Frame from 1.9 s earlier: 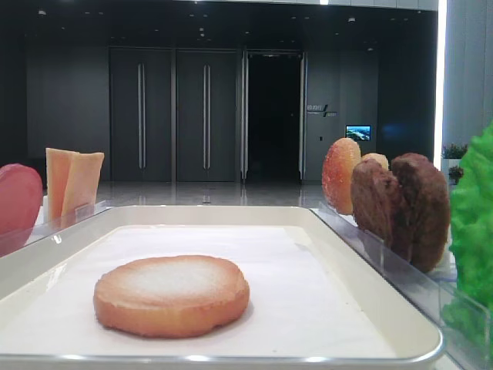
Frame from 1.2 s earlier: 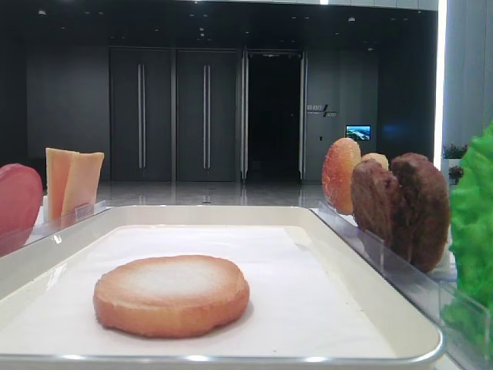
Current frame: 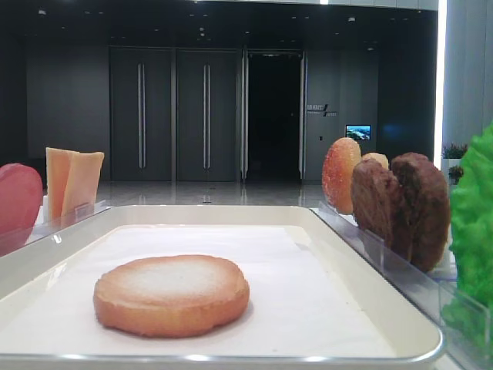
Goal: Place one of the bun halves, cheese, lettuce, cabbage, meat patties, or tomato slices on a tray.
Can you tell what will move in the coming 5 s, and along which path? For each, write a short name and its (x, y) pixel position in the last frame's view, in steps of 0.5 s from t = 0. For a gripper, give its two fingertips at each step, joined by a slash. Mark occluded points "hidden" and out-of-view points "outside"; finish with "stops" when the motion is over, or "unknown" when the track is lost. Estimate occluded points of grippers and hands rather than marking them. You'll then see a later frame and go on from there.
green lettuce leaf: (487, 225) (487, 225) (487, 225) (487, 225) (487, 225) (487, 225) (487, 225) (487, 225) (489, 226) (491, 198) (468, 92)

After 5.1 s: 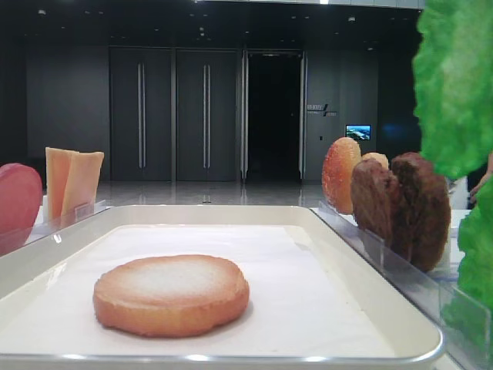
green lettuce leaf: (464, 73) (275, 86) (216, 107) (158, 129) (99, 151) (84, 169) (77, 189) (99, 210) (130, 230) (144, 242) (152, 252)
robot's right gripper: outside outside (114, 8)/(119, 13) (109, 25)/(113, 29) (111, 44)/(115, 48) (93, 63)/(97, 66) (88, 86)/(92, 89) (108, 105)/(112, 108) (151, 136)/(155, 138) (166, 147)/(171, 149) (168, 151)/(187, 160)

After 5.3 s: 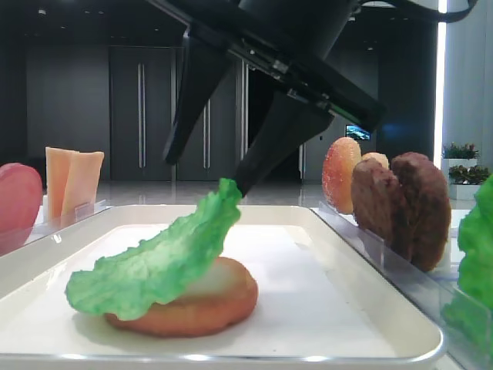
green lettuce leaf: (158, 258) (168, 276) (169, 279) stops
robot's right gripper: (151, 142)/(206, 169) (183, 153)/(252, 178) (208, 108)/(276, 127) (264, 58)/(327, 71) (378, 46)/(434, 52) (476, 54)/outside outside outside outside stops

